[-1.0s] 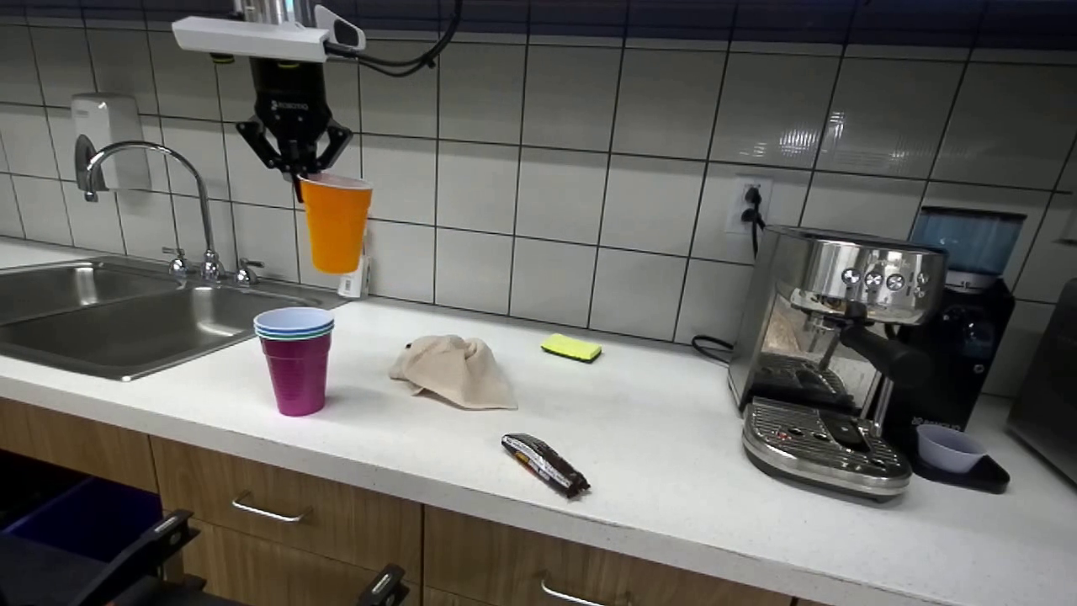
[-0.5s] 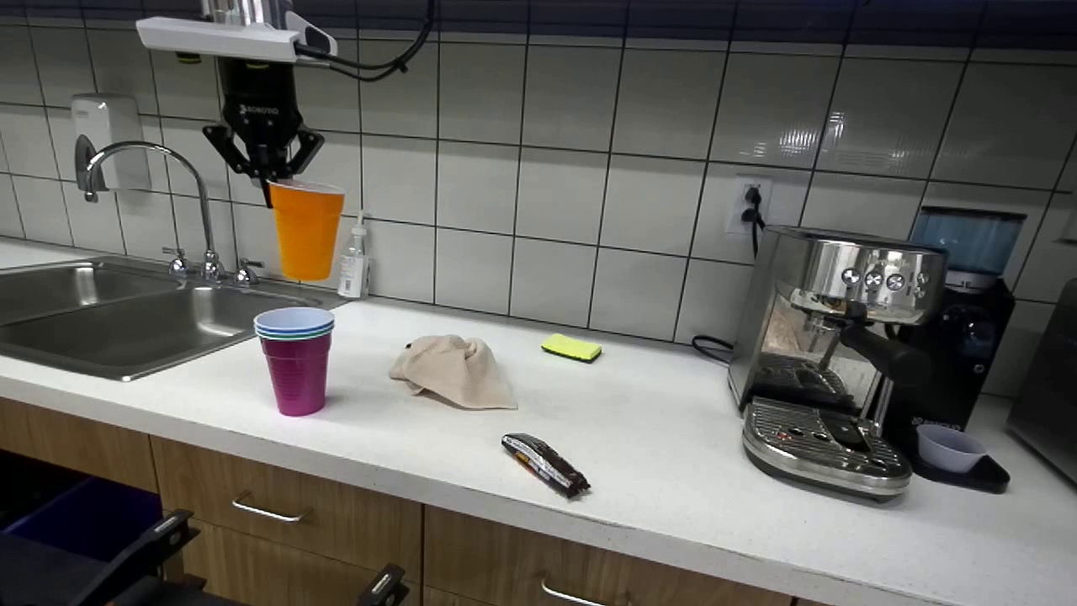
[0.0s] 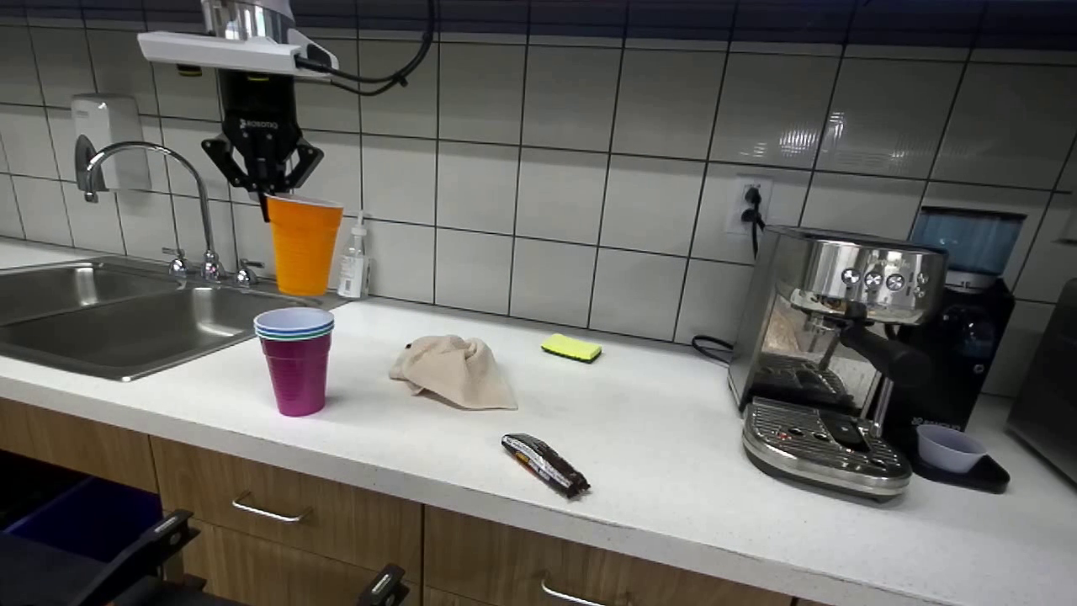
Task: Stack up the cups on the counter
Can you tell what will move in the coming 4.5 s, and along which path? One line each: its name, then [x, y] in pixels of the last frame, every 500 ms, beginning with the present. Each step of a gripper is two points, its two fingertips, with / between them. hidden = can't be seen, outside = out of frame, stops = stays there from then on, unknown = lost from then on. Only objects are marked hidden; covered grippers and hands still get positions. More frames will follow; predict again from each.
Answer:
orange plastic cup: [305, 244] [301, 256] [294, 266] [292, 276] [292, 284] [293, 298] [295, 324] [296, 350] stops
gripper: [276, 222]/[273, 222] [273, 234]/[269, 234] [267, 244]/[264, 244] [264, 255]/[260, 255] [264, 262]/[260, 262] [265, 269]/[262, 268] [270, 276]/[260, 276] [293, 272]/[241, 270] [307, 263]/[236, 260] [322, 246]/[254, 242]

